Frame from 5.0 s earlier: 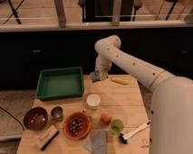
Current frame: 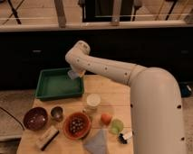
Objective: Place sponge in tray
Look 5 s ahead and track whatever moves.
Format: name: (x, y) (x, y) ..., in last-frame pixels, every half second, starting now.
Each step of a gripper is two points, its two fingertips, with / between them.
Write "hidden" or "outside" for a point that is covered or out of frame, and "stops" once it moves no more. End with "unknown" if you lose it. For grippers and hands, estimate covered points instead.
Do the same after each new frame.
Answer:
blue-gray sponge: (74, 74) (73, 73) (72, 73) (72, 72) (71, 72) (70, 71) (70, 70) (69, 70) (68, 69) (67, 69) (67, 68)
white robot gripper: (72, 71)/(79, 76) (71, 71)/(78, 75) (70, 70)/(77, 75) (70, 69)/(76, 74) (69, 69)/(76, 73) (68, 68)/(75, 73) (67, 67)/(74, 72) (66, 66)/(73, 71) (66, 66)/(73, 71) (65, 65)/(72, 70) (64, 64)/(71, 70)

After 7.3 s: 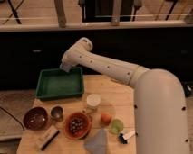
blue-gray sponge: (66, 67) (65, 66) (65, 66) (64, 68) (65, 74) (67, 81) (69, 85) (69, 85) (68, 85) (66, 85) (65, 84)
white robot gripper: (63, 64)/(70, 68) (62, 63)/(69, 67) (61, 63)/(69, 67) (61, 65)/(69, 70) (62, 70)/(70, 75) (64, 77)/(72, 81) (65, 81)/(73, 85) (66, 82)/(74, 86) (64, 82)/(72, 86) (63, 81)/(71, 85) (62, 81)/(70, 85)

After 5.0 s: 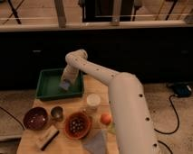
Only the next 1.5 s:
blue-gray sponge: (65, 84) (68, 85) (70, 86) (70, 86)
white robot gripper: (62, 81)/(70, 85) (60, 79)/(74, 85) (59, 76)/(78, 85) (59, 76)/(78, 85)

